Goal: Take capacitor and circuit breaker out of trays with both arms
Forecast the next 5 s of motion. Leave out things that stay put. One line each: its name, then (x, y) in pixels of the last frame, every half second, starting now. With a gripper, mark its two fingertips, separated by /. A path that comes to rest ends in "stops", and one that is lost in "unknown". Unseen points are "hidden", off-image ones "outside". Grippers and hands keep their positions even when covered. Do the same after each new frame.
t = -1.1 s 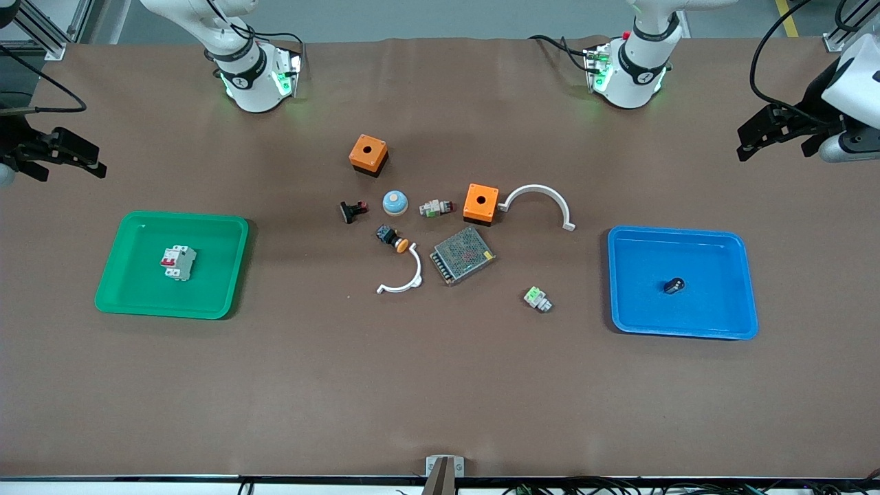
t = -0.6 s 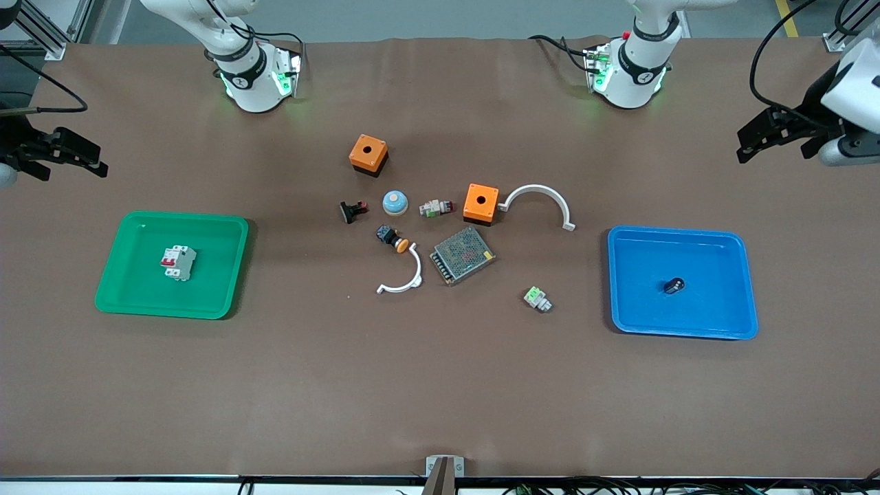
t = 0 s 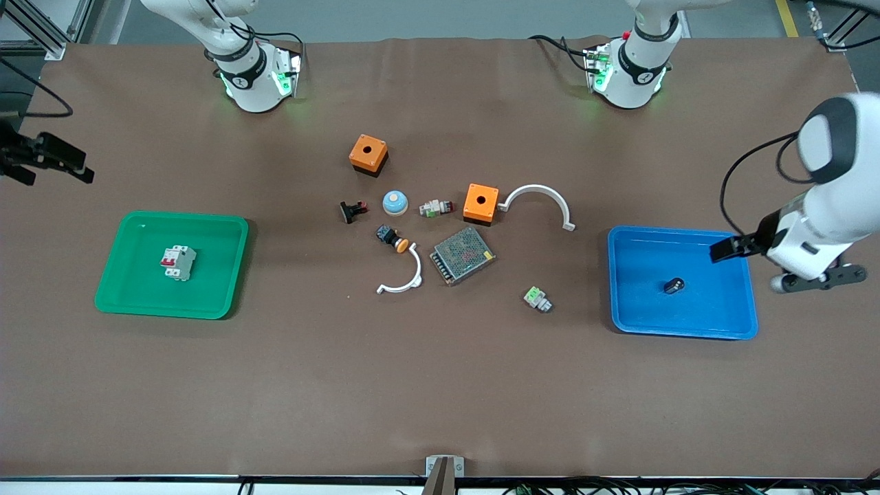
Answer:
white and red circuit breaker: (179, 263) (179, 263) (179, 263) (183, 263) (193, 264) (203, 265) (258, 265) (335, 264) (349, 265) stops
small black capacitor: (674, 286) (674, 286) (674, 286) (668, 285) (653, 283) (639, 280) (595, 269) (536, 253) (527, 250) (536, 247) (536, 247)
robot's left gripper: (715, 258)/(759, 251) (683, 282)/(720, 275) (668, 285)/(700, 280) (663, 287)/(690, 282) (666, 286)/(679, 284) (661, 293)/(674, 291) (577, 267)/(590, 263) (541, 251)/(554, 247) (528, 251)/(542, 245) (559, 287)/(594, 269) (665, 282)/(705, 262)
robot's right gripper: (39, 182)/(92, 180) (77, 249)/(122, 250) (123, 263)/(160, 267) (156, 258)/(188, 262) (172, 259)/(193, 262) (184, 258)/(198, 260) (270, 257)/(285, 258) (335, 259)/(350, 260) (346, 261)/(361, 262) (350, 261)/(364, 262) (327, 266)/(362, 272)

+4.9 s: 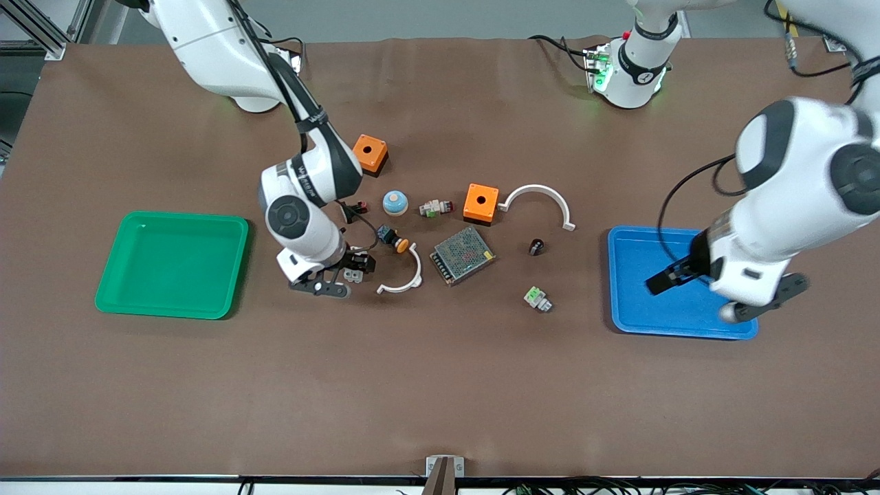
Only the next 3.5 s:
robot's left gripper: (652, 288)/(692, 268) (732, 222)/(786, 211) (766, 169)/(825, 161) (757, 167)/(817, 160) (744, 164)/(804, 160) stops
robot's right gripper: (334, 266)/(365, 270) (253, 282)/(294, 284) (131, 271)/(176, 271) (83, 258)/(132, 259) (86, 251)/(134, 251) (88, 223)/(136, 223) (66, 189)/(118, 189) (66, 182)/(117, 182)

